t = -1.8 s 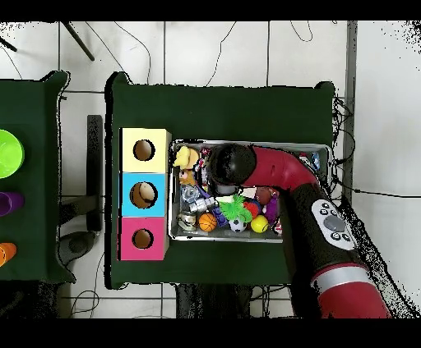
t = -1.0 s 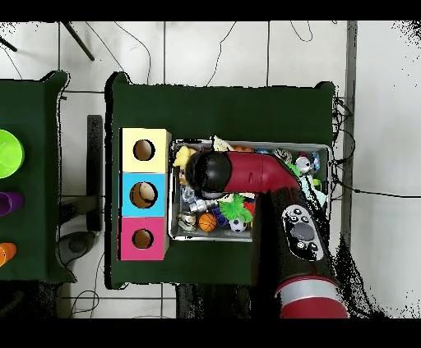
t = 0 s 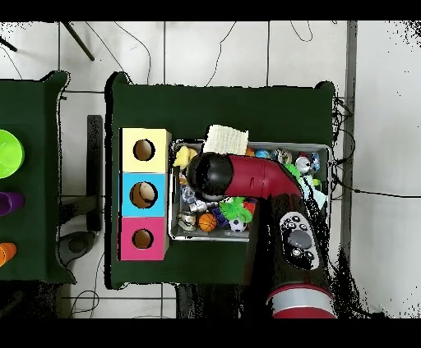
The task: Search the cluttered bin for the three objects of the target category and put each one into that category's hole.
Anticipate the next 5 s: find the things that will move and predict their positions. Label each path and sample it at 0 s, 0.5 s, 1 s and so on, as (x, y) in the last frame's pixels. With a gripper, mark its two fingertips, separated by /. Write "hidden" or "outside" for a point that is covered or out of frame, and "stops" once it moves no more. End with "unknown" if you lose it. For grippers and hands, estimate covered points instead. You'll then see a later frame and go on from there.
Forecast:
gripper: (209, 177)/(223, 178) (211, 171)/(225, 172) (210, 169)/(224, 170) (207, 173)/(221, 174) (207, 179)/(221, 180) (204, 181)/(218, 182) (198, 182)/(211, 182) (195, 182)/(209, 183) (196, 184)/(209, 185) (197, 187)/(210, 188) (197, 187)/(210, 188)

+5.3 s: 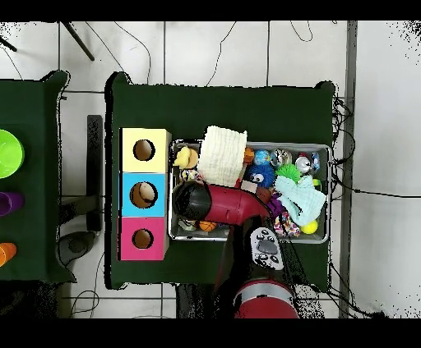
gripper: (197, 187)/(209, 188) (196, 186)/(209, 188) (204, 187)/(204, 187) (203, 188)/(203, 188) (203, 188)/(203, 188) (202, 190)/(202, 190) (204, 187)/(204, 187) (204, 182)/(204, 182) (203, 178)/(203, 178) (205, 174)/(205, 174) (203, 169)/(203, 169)

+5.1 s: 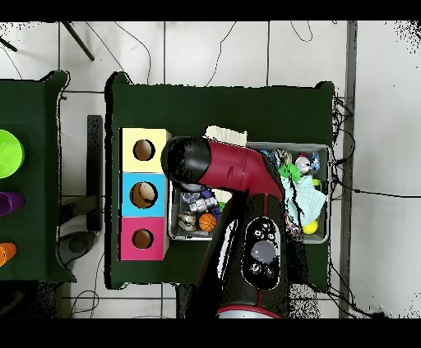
gripper: (203, 169)/(203, 169) (203, 165)/(203, 165) (203, 160)/(203, 160) (202, 157)/(202, 157) (195, 151)/(195, 151) (191, 146)/(191, 146) (191, 145)/(191, 145) (188, 144)/(188, 144) (184, 145)/(184, 145) (183, 145)/(183, 145) (180, 146)/(180, 146)

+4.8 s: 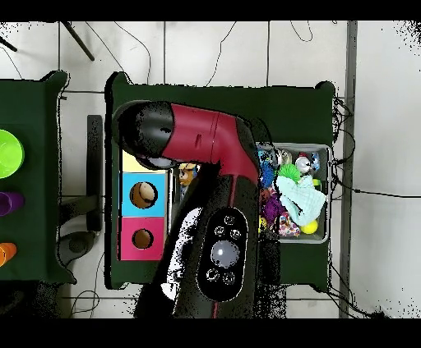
gripper: (182, 145)/(182, 145) (176, 146)/(176, 146) (172, 147)/(172, 147) (173, 148)/(173, 148) (173, 150)/(173, 150) (173, 151)/(173, 151) (173, 151)/(173, 151) (172, 151)/(172, 151) (172, 153)/(172, 153) (169, 153)/(169, 153) (167, 154)/(167, 154)

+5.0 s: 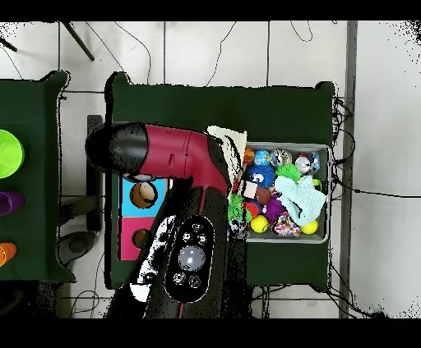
gripper: (167, 155)/(167, 155) (165, 158)/(165, 158) (165, 159)/(165, 159) (162, 160)/(162, 160) (157, 163)/(157, 163) (156, 168)/(156, 168) (159, 170)/(159, 170) (158, 170)/(158, 170) (157, 166)/(157, 166) (155, 162)/(155, 162) (154, 160)/(154, 160)

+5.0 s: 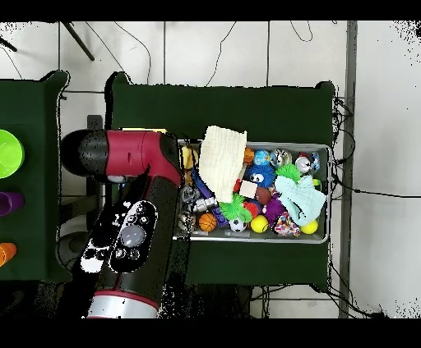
gripper: (154, 160)/(154, 160) (153, 161)/(153, 161) (151, 161)/(151, 161) (149, 161)/(149, 161) (147, 161)/(147, 161) (146, 159)/(146, 159) (145, 157)/(145, 157) (143, 154)/(143, 154) stops

